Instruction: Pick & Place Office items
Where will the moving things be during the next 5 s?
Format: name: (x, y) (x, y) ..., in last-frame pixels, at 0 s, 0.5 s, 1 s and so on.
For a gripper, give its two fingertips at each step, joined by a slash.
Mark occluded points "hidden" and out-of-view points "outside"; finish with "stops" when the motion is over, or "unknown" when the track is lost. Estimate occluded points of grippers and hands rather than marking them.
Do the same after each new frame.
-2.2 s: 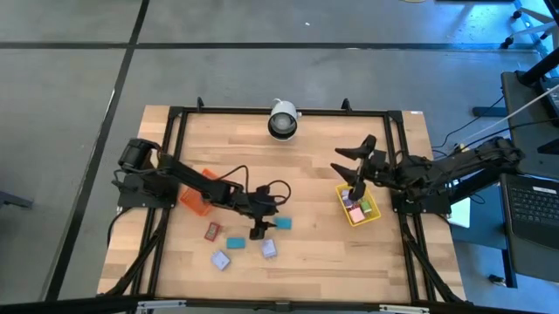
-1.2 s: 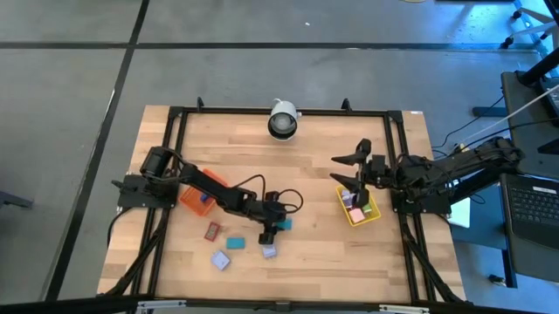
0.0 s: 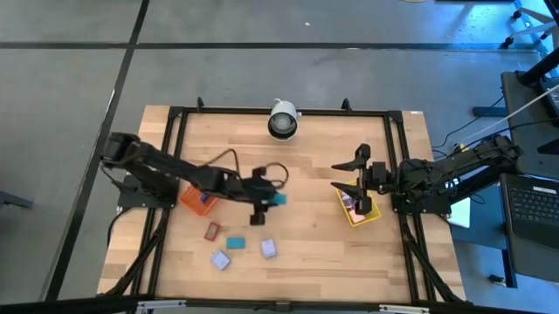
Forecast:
teal eraser block: (277, 200) (254, 172) (231, 168) (218, 175) (211, 183) (206, 189) hidden (203, 199) hidden hidden hidden
robot's left gripper: (278, 195)/(278, 204) (254, 165)/(257, 173) (232, 164)/(235, 171) (213, 181)/(216, 186) (204, 189)/(209, 194) (202, 189)/(207, 194) (202, 188)/(208, 195) (211, 188)/(217, 195) (240, 209)/(238, 219) (257, 212)/(251, 222) (272, 232)/(263, 242)
robot's right gripper: (331, 183)/(332, 168) (331, 187)/(331, 171) (331, 188)/(331, 172) (331, 188)/(331, 173) (331, 188)/(331, 173) (328, 196)/(326, 180) stops

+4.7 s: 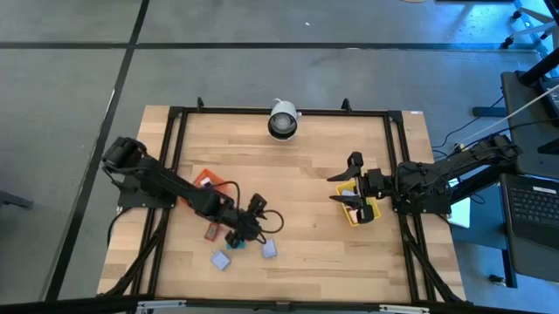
lavender box: (269, 249) (269, 249) (269, 249) (269, 249) hidden hidden hidden hidden hidden hidden (303, 233)
robot's left gripper: (266, 219)/(258, 231) (270, 238)/(260, 248) (272, 233)/(261, 241) (272, 239)/(261, 245) (271, 243)/(259, 249) (279, 237)/(266, 242) (279, 238)/(266, 241) (284, 226)/(272, 226) (284, 229)/(273, 229) (286, 234)/(276, 237) (300, 227)/(291, 236)
robot's right gripper: (329, 197)/(327, 181) (332, 201)/(328, 186) (334, 203)/(330, 186) (334, 203)/(330, 186) (335, 202)/(331, 186) (336, 204)/(331, 187) (337, 205)/(331, 189) (337, 207)/(332, 191) stops

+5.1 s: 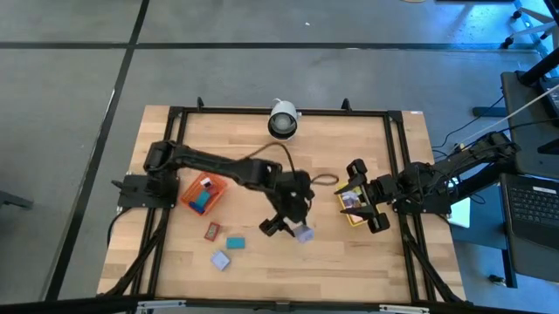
lavender box: (303, 233) (300, 189) (299, 153) (297, 142) (295, 140) (295, 141) (295, 141) (303, 141) (332, 134) (356, 137) (359, 156)
robot's left gripper: (303, 226)/(295, 234) (301, 184)/(293, 195) (300, 149)/(296, 159) (298, 137)/(293, 149) (297, 138)/(292, 150) (297, 139)/(292, 151) (296, 140)/(291, 152) (295, 138)/(290, 150) (274, 139)/(267, 151) (243, 135)/(241, 147) (235, 140)/(235, 150)
robot's right gripper: (341, 211)/(335, 194) (324, 179)/(328, 164) (317, 161)/(327, 149) (297, 155)/(306, 138) (284, 149)/(295, 132) (285, 146)/(294, 134) (285, 147)/(293, 134) (292, 144)/(300, 131) (317, 142)/(325, 129) (352, 140)/(359, 128) (349, 163)/(355, 154)

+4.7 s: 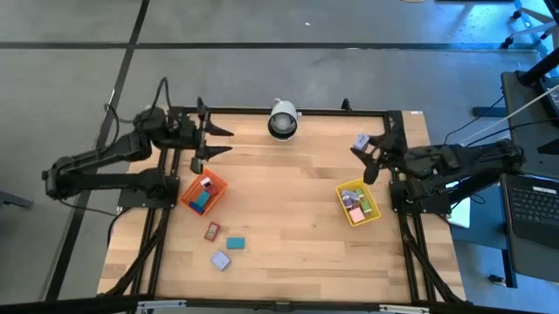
lavender box: (361, 142) (357, 165) (358, 185) hidden hidden hidden (363, 206) stops
robot's left gripper: (234, 136)/(233, 147) (240, 137)/(241, 147) (244, 141)/(244, 150) (244, 143)/(245, 152) (244, 145)/(245, 154) (245, 148)/(245, 157) (244, 158)/(244, 166) (238, 195)/(236, 206) (227, 216)/(224, 227) (233, 235)/(231, 247) (236, 233)/(235, 245)
robot's right gripper: (352, 148)/(359, 138) (349, 170)/(355, 161) (356, 194)/(361, 186) (356, 207)/(362, 198) (353, 208)/(361, 199) (356, 205)/(364, 194) (343, 177)/(353, 167) (341, 155)/(352, 145) (336, 154)/(347, 145) (335, 159)/(344, 148) (334, 164)/(343, 152)

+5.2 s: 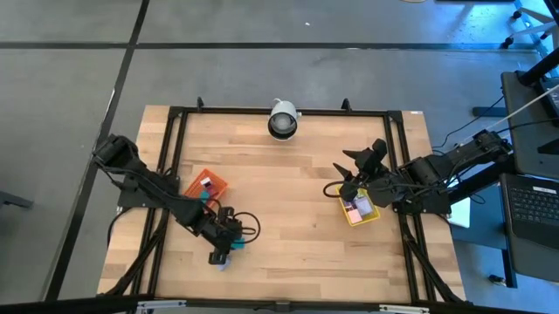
teal eraser block: (236, 242) (236, 242) (237, 242) (244, 235) (248, 210) (237, 189) (226, 189) (215, 190) (207, 191) (205, 194) (205, 196)
robot's left gripper: (237, 236)/(235, 248) (235, 236)/(234, 248) (235, 236)/(233, 247) (241, 237)/(240, 245) (253, 205)/(253, 213) (232, 180)/(234, 188) (218, 182)/(221, 189) (207, 189)/(211, 194) (202, 192)/(207, 197) (200, 194)/(205, 199) (203, 191)/(211, 199)
robot's right gripper: (334, 164)/(343, 152) (332, 165)/(341, 153) (331, 166)/(339, 154) (331, 168)/(338, 156) (330, 170)/(337, 157) (330, 173)/(337, 160) (330, 173)/(337, 160) (327, 177)/(334, 164) (322, 169)/(330, 157) (319, 163)/(328, 151) (319, 165)/(327, 152)

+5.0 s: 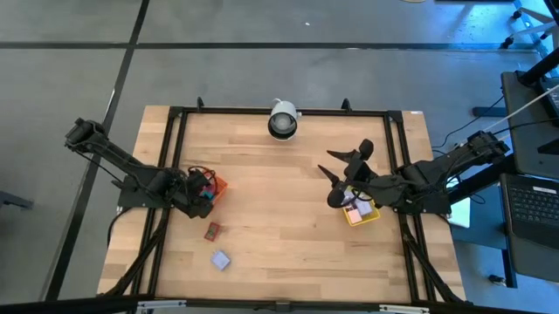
robot's left gripper: (203, 191)/(211, 199) (226, 210)/(232, 218) (208, 226)/(215, 235) (206, 229)/(213, 237) (206, 227)/(214, 236) (206, 226)/(215, 234) (207, 226)/(215, 234) (209, 229)/(215, 234) (217, 232)/(218, 234) (232, 220)/(233, 222) (222, 194)/(224, 195)
robot's right gripper: (319, 165)/(327, 152) (317, 168)/(325, 155) (317, 171)/(324, 158) (316, 175)/(323, 161) (317, 179)/(323, 165) (318, 183)/(323, 168) (311, 188)/(316, 174) (308, 189)/(313, 174) (307, 192)/(312, 176) (303, 189)/(308, 174) (303, 189)/(308, 174)

